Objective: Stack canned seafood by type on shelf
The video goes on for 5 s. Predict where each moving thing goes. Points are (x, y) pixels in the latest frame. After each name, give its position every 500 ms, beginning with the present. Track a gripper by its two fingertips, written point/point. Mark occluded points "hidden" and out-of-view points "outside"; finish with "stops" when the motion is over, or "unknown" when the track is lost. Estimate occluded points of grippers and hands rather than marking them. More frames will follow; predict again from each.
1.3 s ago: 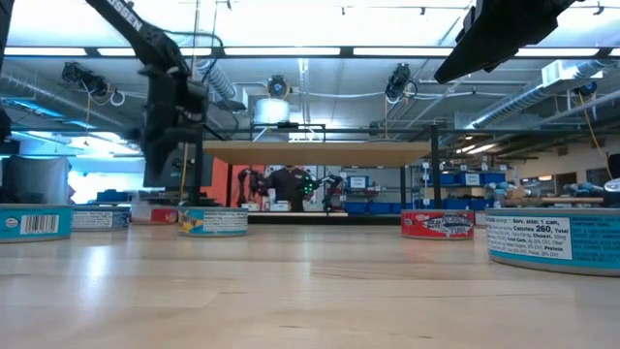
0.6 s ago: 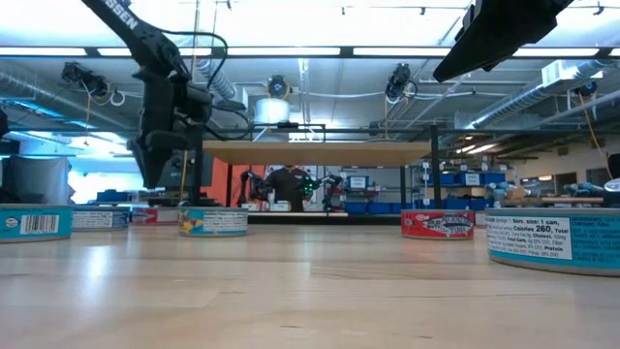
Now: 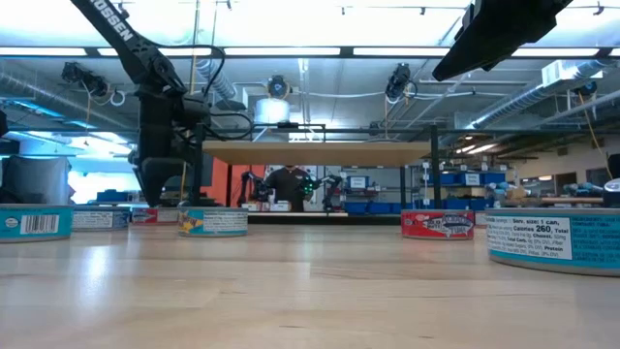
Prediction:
red and white seafood can: (154, 216) (154, 216) (154, 216) (154, 216) (148, 200) (142, 184) (142, 156) (155, 131) (177, 192) (189, 203) (187, 203)
robot's left gripper: (150, 205)/(152, 208) (147, 205)/(148, 208) (144, 201)/(144, 203) (145, 208)/(144, 211) (141, 213)/(141, 213) (136, 188)/(136, 188) (149, 143)/(149, 143) (162, 97)/(162, 97) (192, 75)/(192, 75) (183, 75)/(183, 75) (166, 135)/(167, 135)

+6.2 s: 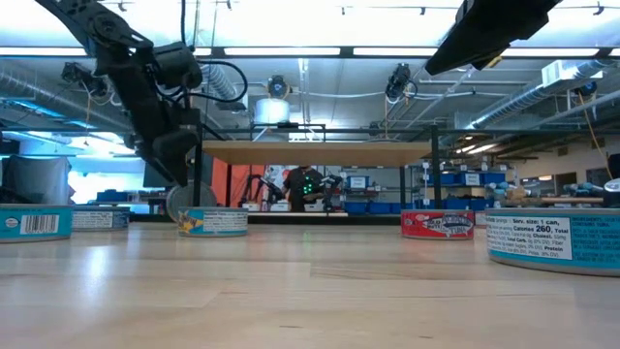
red and white seafood can: (192, 203) (186, 201) (181, 199) (180, 164) (183, 107) (236, 95) (284, 93) (310, 122) (315, 133) (323, 140) (323, 141)
robot's left gripper: (172, 181)/(185, 185) (176, 195)/(187, 200) (160, 206)/(165, 210) (156, 185)/(160, 188) (161, 109)/(167, 113) (213, 71)/(219, 74) (267, 90)/(271, 98) (290, 121)/(291, 131) (291, 126)/(291, 139) (288, 123)/(290, 136) (284, 95)/(291, 99)
robot's right gripper: (431, 70)/(430, 71) (430, 69)/(429, 69) (431, 68)/(431, 69) (431, 68)/(431, 69) (429, 65)/(429, 66) (429, 65)/(429, 66) (433, 70)/(433, 71) (436, 72)/(435, 73) (437, 74)/(436, 74) (440, 74)/(440, 75) (409, 80)/(409, 81)

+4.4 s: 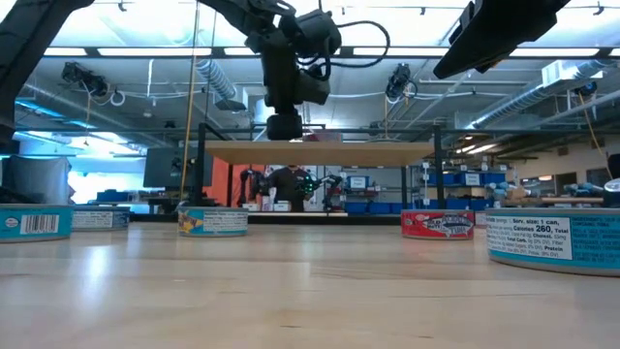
red and white seafood can: (323, 140) (323, 141) (322, 142) (320, 142) (319, 142) (315, 143) (314, 143) (314, 143) (314, 141) (312, 141) (309, 142)
robot's left gripper: (288, 125)/(288, 138) (286, 100)/(292, 106) (279, 86)/(284, 87) (270, 98)/(272, 98) (268, 101)/(269, 100) (268, 103)/(268, 102) (261, 113)/(261, 112) (261, 110)/(261, 109) (262, 94)/(260, 93) (261, 109)/(261, 109) (268, 104)/(268, 104)
robot's right gripper: (440, 74)/(439, 75) (422, 74)/(421, 75) (354, 88)/(354, 88) (338, 129)/(338, 129) (333, 145)/(333, 145) (330, 149)/(330, 149) (329, 139)/(329, 139) (355, 107)/(355, 107) (457, 122)/(457, 122) (468, 128)/(468, 128) (461, 126)/(461, 126)

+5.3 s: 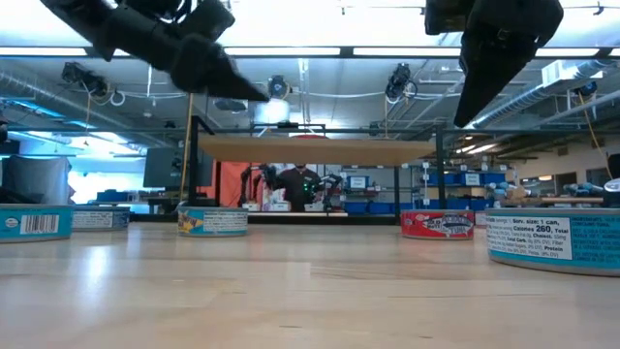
teal tuna can: hidden hidden hidden hidden hidden hidden hidden (522, 213) (461, 188) (407, 178) (409, 197)
red tuna can: (438, 224) (438, 224) (438, 224) (438, 224) (438, 224) (438, 224) (438, 224) (438, 224) (407, 224) stops
robot's left gripper: (268, 102)/(267, 102) (247, 139)/(247, 139) (248, 151)/(248, 151) (254, 146)/(254, 146) (261, 103)/(261, 103) (249, 94)/(249, 94) stops
robot's right gripper: (461, 125)/(461, 125) (460, 122)/(460, 122) (438, 129)/(438, 129) (439, 135)/(439, 134) (532, 163)/(533, 162) (561, 203)/(564, 195) (564, 222)/(565, 218) (522, 194)/(522, 194) (467, 147)/(467, 147) (405, 128)/(405, 128) (419, 153)/(419, 155)

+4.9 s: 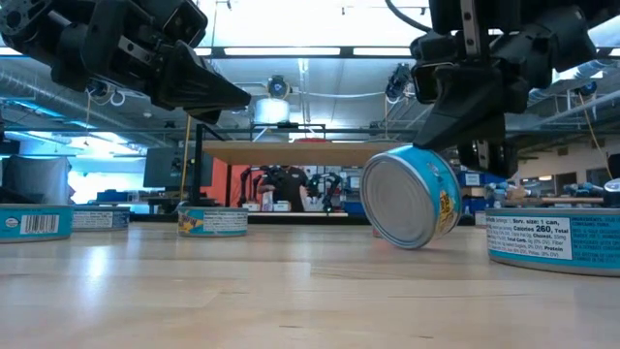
teal tuna can: (411, 197) (400, 199) (389, 201) (389, 200) (376, 198) (357, 210) (336, 230) (336, 230) (332, 229) (325, 203) (324, 198)
robot's left gripper: (247, 98)/(247, 98) (247, 98)/(247, 98) (248, 99)/(246, 97) (257, 103)/(257, 103) (278, 103)/(278, 103) (293, 124)/(287, 124) (312, 164)/(311, 164) (320, 193)/(320, 193) (319, 209)/(319, 209) (319, 213)/(319, 213) (324, 211)/(324, 211)
robot's right gripper: (419, 154)/(419, 155) (415, 158)/(417, 163) (413, 157)/(419, 175) (422, 135)/(423, 148) (393, 171)/(393, 172) (377, 170)/(378, 171) (399, 156)/(398, 157) (378, 189)/(377, 189) (354, 229)/(354, 229) (335, 172)/(335, 172) (323, 154)/(323, 155)

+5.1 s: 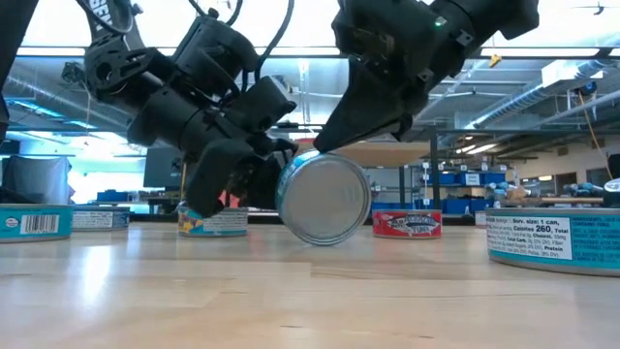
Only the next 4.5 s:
teal tuna can: (324, 198) (327, 200) (329, 200) (330, 200) (330, 200) (333, 200) stops
robot's left gripper: (325, 213)/(325, 213) (319, 191)/(319, 191) (268, 171)/(266, 171) (277, 164)/(277, 154) (292, 163)/(297, 153) (302, 178)/(310, 171) (310, 168)/(314, 164) stops

